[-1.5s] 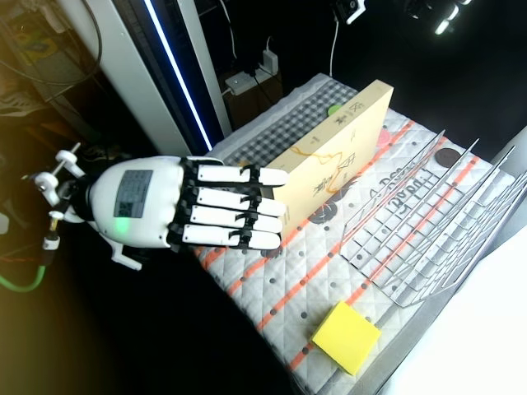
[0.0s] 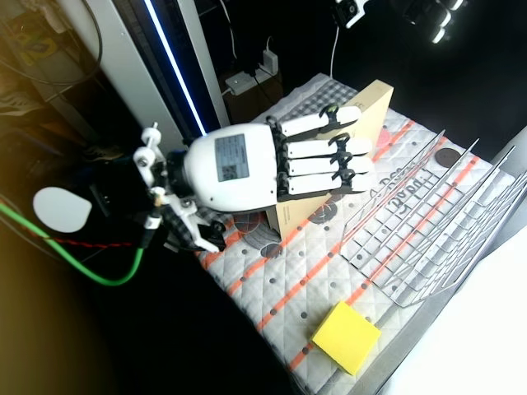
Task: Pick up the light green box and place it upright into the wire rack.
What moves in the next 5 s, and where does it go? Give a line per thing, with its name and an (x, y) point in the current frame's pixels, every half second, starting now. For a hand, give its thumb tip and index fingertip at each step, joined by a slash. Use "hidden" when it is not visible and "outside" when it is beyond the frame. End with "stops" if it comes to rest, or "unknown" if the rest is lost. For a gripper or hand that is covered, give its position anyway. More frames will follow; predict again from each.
pale flat cardboard box: (324, 161) (324, 161) (324, 161) (323, 162) (320, 163) (316, 155) (340, 145) (373, 136) (399, 130) (400, 137) (402, 144)
left robot hand: (287, 137)/(361, 114) (295, 146)/(368, 132) (295, 151)/(358, 152) (295, 154)/(351, 160) (295, 155)/(339, 161) (288, 144)/(329, 151) (310, 126)/(358, 133) (339, 108)/(397, 114) (364, 95)/(428, 99) (374, 103)/(433, 106) (383, 110)/(438, 114)

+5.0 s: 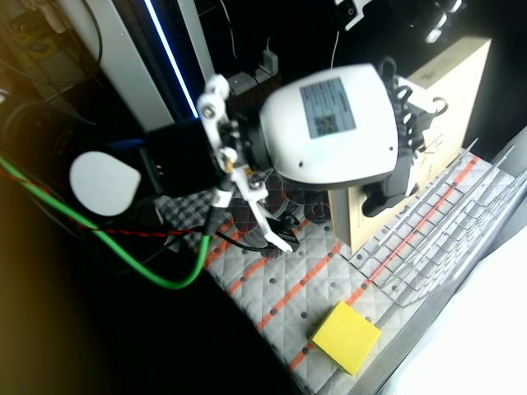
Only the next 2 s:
pale flat cardboard box: (402, 144) (401, 162) (402, 178) (403, 197) (403, 197)
left robot hand: (383, 110)/(438, 114) (384, 129)/(437, 139) (383, 135)/(450, 144) (358, 118)/(485, 117) (315, 118)/(441, 123)
right robot hand: (414, 24)/(429, 40) (411, 21)/(426, 34) (409, 18)/(427, 30) (410, 17)/(427, 28) (414, 14)/(432, 20)

